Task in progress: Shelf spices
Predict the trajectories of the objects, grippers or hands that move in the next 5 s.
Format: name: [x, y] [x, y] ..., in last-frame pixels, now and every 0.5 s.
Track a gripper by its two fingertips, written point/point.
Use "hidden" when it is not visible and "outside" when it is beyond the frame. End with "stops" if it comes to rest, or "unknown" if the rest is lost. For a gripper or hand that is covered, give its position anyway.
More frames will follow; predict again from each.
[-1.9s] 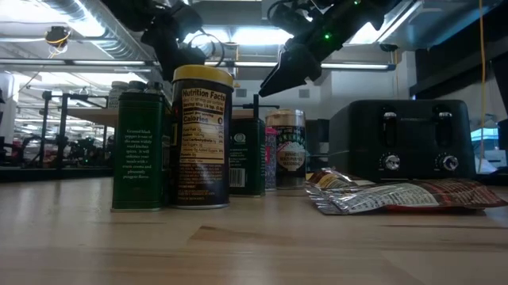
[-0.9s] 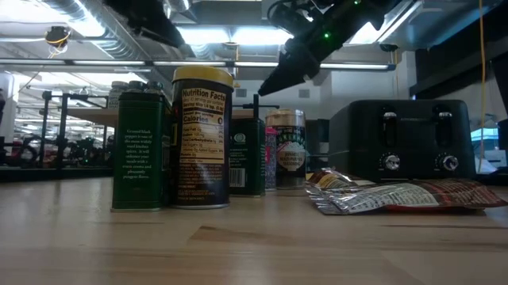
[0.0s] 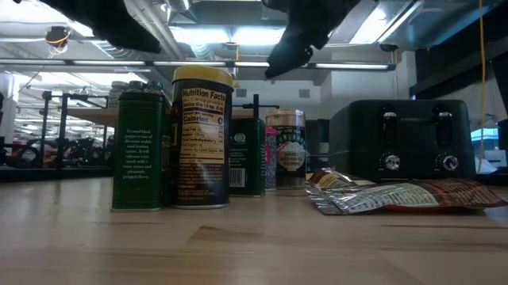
copper-lidded seasoning shaker: [286, 150] [286, 150] [288, 150] [265, 68] [250, 65] [243, 83] [244, 92] stops
robot's right gripper: [268, 57]/[266, 71] [277, 101]/[275, 108] [279, 117]/[276, 119] [264, 35]/[266, 43] [239, 20]/[249, 26] [243, 71]/[252, 74] [238, 78]/[249, 81] [239, 78]/[250, 80] [237, 76]/[249, 79] [246, 33]/[255, 39] [242, 26]/[240, 42]

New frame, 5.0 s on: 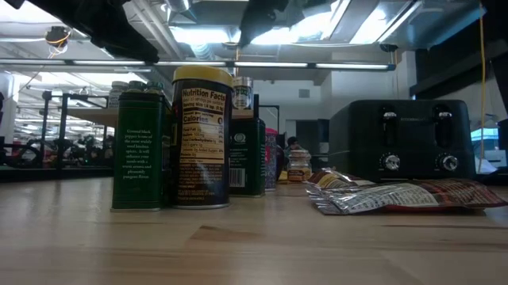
pink spice canister: [261, 159] [261, 159] [262, 158] [256, 133] [238, 75] [237, 76] [241, 94] stops
robot's right gripper: [242, 26]/[240, 42] [261, 109]/[252, 119] [257, 129]/[245, 136] [262, 121]/[255, 126] [242, 41]/[244, 47] [241, 69]/[246, 70] [245, 80]/[250, 81] [246, 82]/[252, 81] [247, 78]/[252, 78] stops

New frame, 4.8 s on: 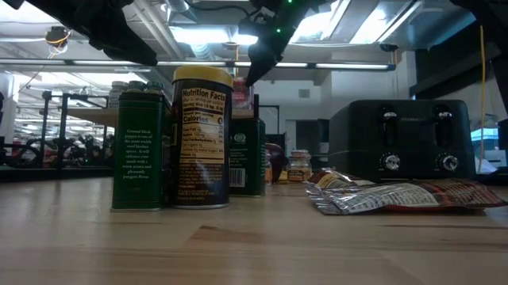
robot's right gripper: [249, 81]/[254, 78] [250, 53]/[254, 52] [246, 90]/[252, 93] [225, 111]/[238, 112] [225, 126]/[239, 128] [220, 134]/[235, 133] [215, 133]/[230, 134] [204, 118]/[217, 118] [206, 112]/[219, 116] [207, 127]/[220, 134] [216, 120]/[224, 124]

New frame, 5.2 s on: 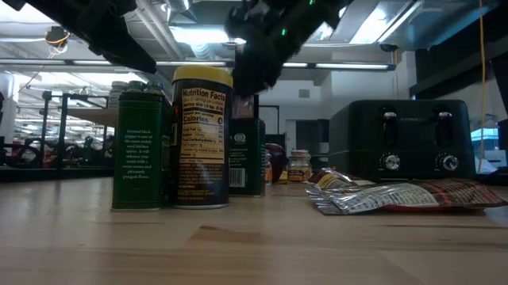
pink spice canister: [226, 111] [236, 76] [237, 89] [239, 93] stops
robot's left gripper: [156, 72]/[155, 66] [156, 72]/[155, 67] [156, 72]/[155, 67] [158, 76]/[157, 72] [158, 77]/[157, 74] [158, 77]/[157, 73] [158, 77]/[157, 73] [158, 77]/[157, 73] [158, 77]/[157, 73] [158, 77]/[157, 73] [144, 92]/[142, 89]
robot's right gripper: [220, 90]/[227, 95] [240, 60]/[244, 61] [242, 76]/[245, 77] [242, 81]/[247, 80] [245, 83]/[251, 80] [238, 64]/[244, 61] [227, 75]/[234, 68] [228, 75]/[235, 69] [229, 75]/[236, 67] [220, 68]/[227, 60] [220, 42]/[227, 41]

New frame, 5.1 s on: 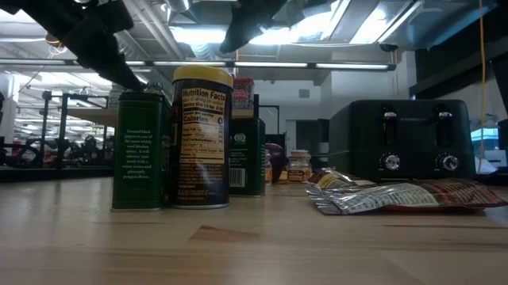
green spice tin with barcode: [242, 158] [242, 158] [242, 158] [242, 158] [243, 157] [242, 169] [240, 179] stops
robot's left gripper: [143, 90]/[141, 87] [145, 70]/[143, 62] [149, 81]/[147, 72] [153, 79]/[152, 70] stops
robot's right gripper: [222, 44]/[230, 45] [220, 38]/[226, 49] [244, 67]/[242, 84] [235, 80]/[241, 99] [242, 114]/[248, 123] [239, 73]/[239, 75] [235, 62]/[236, 67] [194, 78]/[187, 79] [179, 110]/[170, 107] [184, 131]/[175, 125] [186, 122]/[183, 120]

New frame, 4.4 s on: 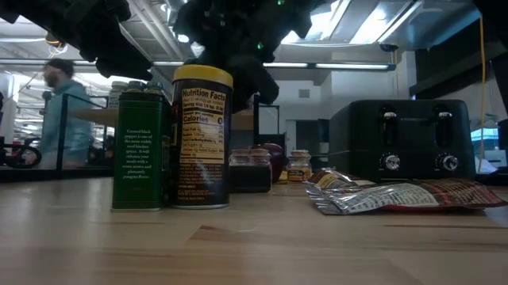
dark green spice tin: hidden hidden hidden [213, 11] [204, 46] [198, 74] hidden hidden hidden hidden hidden
robot's left gripper: [152, 78]/[150, 68] [152, 78]/[150, 68] [152, 78]/[150, 68] [152, 78]/[150, 68] [152, 78]/[150, 68] [153, 77]/[152, 66] [156, 72]/[155, 60] [157, 69]/[156, 57] [179, 46]/[182, 41] [200, 52]/[203, 48] [199, 74]/[198, 67]
robot's right gripper: [180, 121]/[171, 115] [187, 137]/[182, 134] [198, 28]/[198, 31] [216, 2]/[220, 3] [202, 42]/[205, 44] [199, 69]/[202, 70] [203, 79]/[207, 78] [204, 72]/[209, 70] [256, 25]/[254, 32] [299, 52]/[296, 56] [324, 82]/[323, 85]

